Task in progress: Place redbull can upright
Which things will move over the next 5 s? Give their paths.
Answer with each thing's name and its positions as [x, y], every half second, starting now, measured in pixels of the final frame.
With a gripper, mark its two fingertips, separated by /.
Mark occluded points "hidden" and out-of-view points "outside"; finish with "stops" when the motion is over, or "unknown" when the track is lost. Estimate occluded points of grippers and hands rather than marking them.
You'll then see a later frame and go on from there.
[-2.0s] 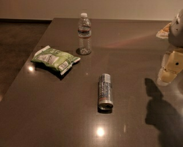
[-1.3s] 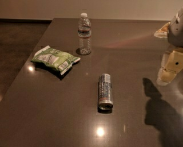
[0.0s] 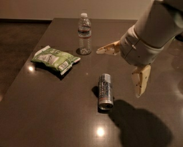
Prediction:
silver and blue Red Bull can: [106, 92] [106, 92] [106, 92] [106, 92] [106, 92] [106, 92] [106, 92] [105, 87] [105, 82] [104, 77] [102, 71]
robot gripper with yellow fingers: [97, 52]/[138, 97] [88, 66]/[135, 101] [84, 74]/[134, 102] [83, 79]/[133, 103] [81, 84]/[132, 103] [83, 88]/[127, 103] [92, 95]/[117, 103] [93, 88]/[114, 98] [94, 82]/[111, 93] [94, 74]/[108, 88] [92, 65]/[102, 81]

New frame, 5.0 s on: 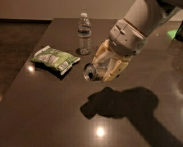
silver and blue Red Bull can: [102, 71] [99, 68] [98, 66] [96, 65] [96, 65] [98, 70] [99, 74] [104, 78] [107, 78] [111, 78] [113, 78]
robot gripper with yellow fingers: [92, 65]/[102, 81] [91, 61]/[96, 77] [90, 59]/[93, 74] [91, 58]/[91, 73] [91, 58]/[91, 73] [93, 61]/[93, 77] [95, 65]/[96, 82] [101, 67]/[100, 85] [105, 69]/[103, 84] [109, 71]/[106, 84] [112, 72]/[107, 83]

